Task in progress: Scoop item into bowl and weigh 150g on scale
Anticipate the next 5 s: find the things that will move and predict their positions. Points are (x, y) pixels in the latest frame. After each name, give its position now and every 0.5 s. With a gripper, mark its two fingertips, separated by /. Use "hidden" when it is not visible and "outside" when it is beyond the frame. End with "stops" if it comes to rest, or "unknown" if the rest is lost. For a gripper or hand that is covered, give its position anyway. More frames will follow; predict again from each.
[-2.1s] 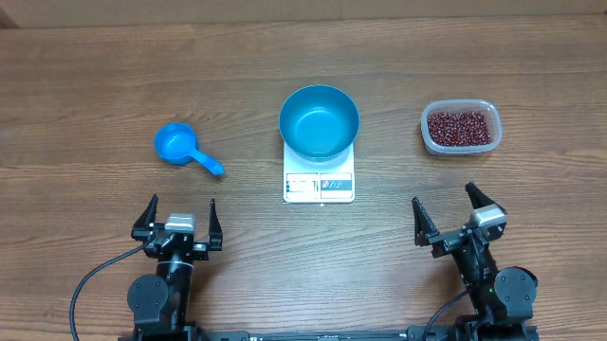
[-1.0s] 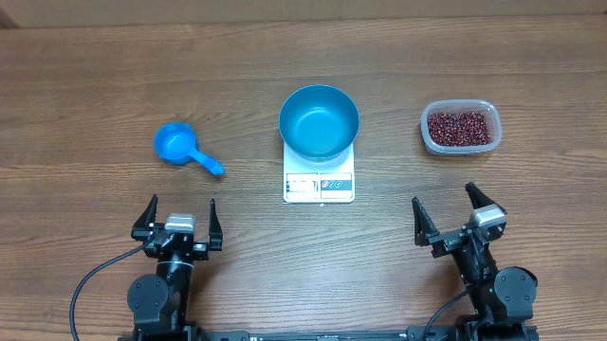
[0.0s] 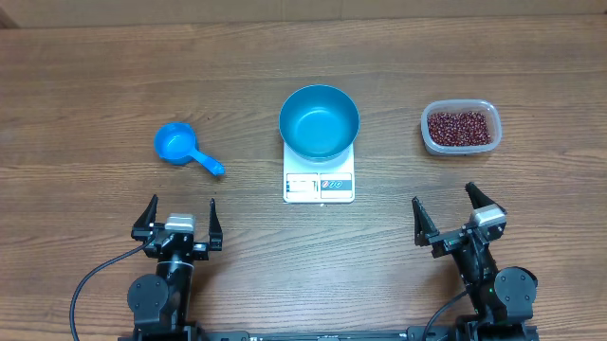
robot's left gripper: (158, 197)/(212, 202) (158, 197)/(212, 201) (159, 198)/(211, 201) (159, 199)/(211, 200) (162, 199)/(213, 200) (161, 168)/(212, 170) (172, 127)/(218, 126) (152, 139)/(187, 129) (148, 165)/(171, 152) (161, 163)/(171, 158) (169, 159)/(170, 159)

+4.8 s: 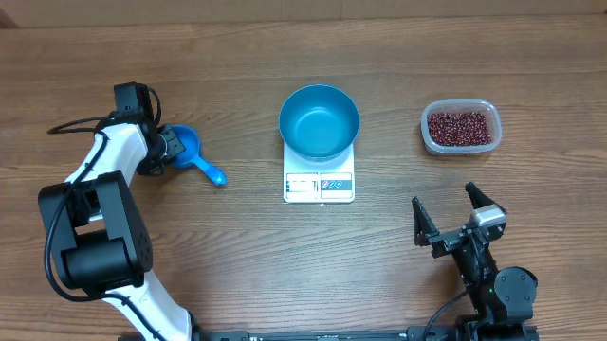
blue plastic scoop: (188, 152) (190, 118) (252, 121) (285, 111) (310, 106) (302, 117) (294, 127) (288, 134) (289, 136) (294, 136) (296, 137)
robot's left gripper: (167, 157)/(167, 157) (167, 123)/(167, 123) (240, 122)/(241, 122) (266, 102)/(266, 102) (297, 98)/(298, 98) (285, 108)/(286, 108) (274, 140)/(274, 140) (267, 146)/(267, 146) (271, 148)/(271, 148) (275, 147)/(276, 147) (283, 148)/(283, 148)
robot's right gripper: (417, 199)/(466, 185) (417, 199)/(466, 185) (404, 208)/(449, 182) (398, 225)/(428, 188) (377, 173)/(386, 138) (358, 145)/(358, 139) (323, 138)/(332, 139) (310, 147)/(318, 148) (316, 144)/(321, 147) stops

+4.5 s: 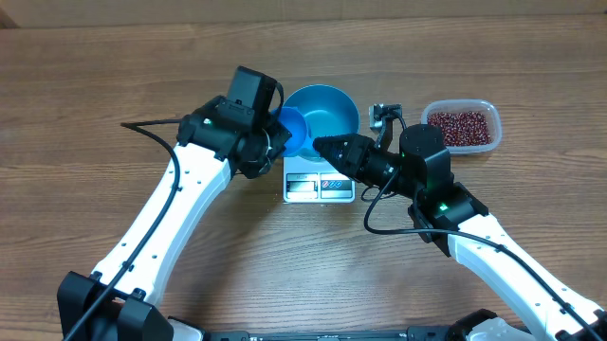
blue plastic scoop: (294, 136) (296, 137) (299, 138) (301, 138) (305, 139) (332, 128) (381, 119) (413, 134) stops
robot's left gripper: (275, 147)/(276, 147) (283, 148)/(283, 148) (283, 148)/(283, 148) (283, 148)/(283, 148) (277, 155)/(290, 142) (273, 150)/(291, 133) (276, 134)/(295, 127) (332, 171)/(350, 172) (355, 195)/(365, 196) (359, 195)/(369, 197) (360, 197)/(361, 197)
robot's right gripper: (317, 143)/(322, 146) (318, 144)/(321, 146) (319, 145)/(322, 147) (319, 146)/(322, 147) (322, 146)/(322, 146) (338, 136)/(338, 136) (408, 126)/(408, 126) (431, 143)/(431, 143) stops

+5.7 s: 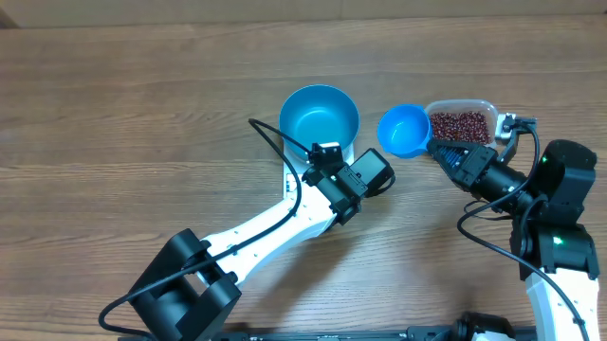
blue plastic scoop: (413, 134) (425, 131) (437, 128) (449, 124) stops
robot's left gripper: (325, 194)/(326, 194) (328, 185)/(328, 185) (326, 182)/(326, 182) (326, 183)/(326, 183) (325, 184)/(325, 184) (325, 185)/(325, 185) (324, 181)/(324, 181) (325, 183)/(325, 183) (325, 183)/(325, 183) (325, 184)/(325, 183) (332, 181)/(332, 181)
robot's right gripper: (430, 144)/(430, 144) (440, 138)/(440, 138) (465, 134)/(465, 134) stops

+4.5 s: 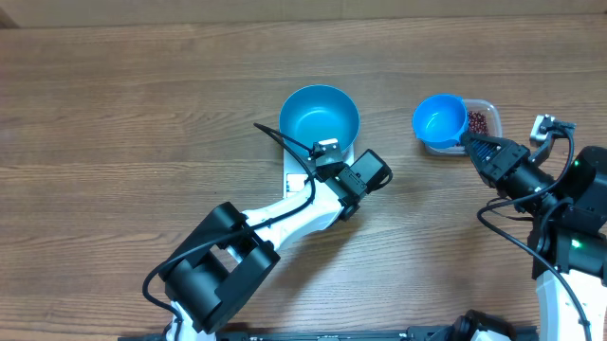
blue plastic scoop: (448, 126) (448, 125) (448, 124) (454, 130) (472, 133) (474, 141) (473, 143) (472, 145) (472, 145) (478, 139) (483, 133)
robot's left gripper: (325, 184)/(325, 183) (332, 181)/(332, 181) (347, 161)/(347, 161) (308, 159)/(308, 159) (296, 174)/(296, 174) (290, 179)/(290, 179) (288, 179)/(290, 180) (289, 182)/(289, 182) (271, 164)/(313, 189) stops
robot's right gripper: (463, 137)/(463, 137) (463, 137)/(463, 137) (463, 135)/(463, 135) (467, 142)/(467, 142) (484, 143)/(484, 143) (484, 148)/(484, 148) (483, 151)/(483, 151) (482, 151)/(482, 151) (483, 152)/(483, 152) (482, 152)/(482, 152) (489, 144)/(489, 144)

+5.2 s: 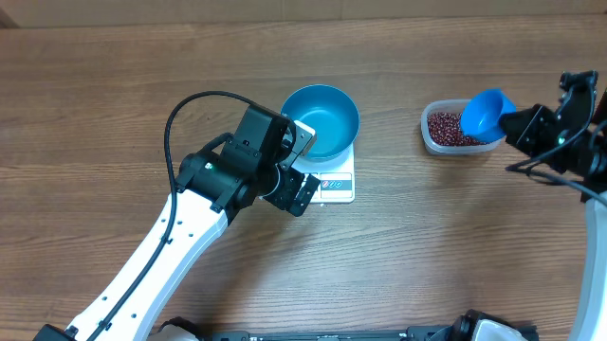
blue plastic scoop: (493, 117) (512, 110) (514, 109) (512, 111) (511, 112) (511, 112) (498, 117) (482, 123) (470, 123) (461, 125) (457, 127)
robot's left gripper: (271, 164)/(313, 189) (271, 164)/(313, 189) (271, 164)/(313, 189) (264, 168)/(307, 192) stops
robot's right gripper: (504, 120)/(504, 120) (521, 110)/(521, 110) (517, 113)/(517, 113) (516, 114)/(516, 114) (515, 114)/(515, 114) (515, 114)/(515, 114) (485, 115)/(485, 115) (485, 124)/(485, 124) (464, 133)/(464, 133) (453, 139)/(453, 139) (458, 142)/(458, 142)

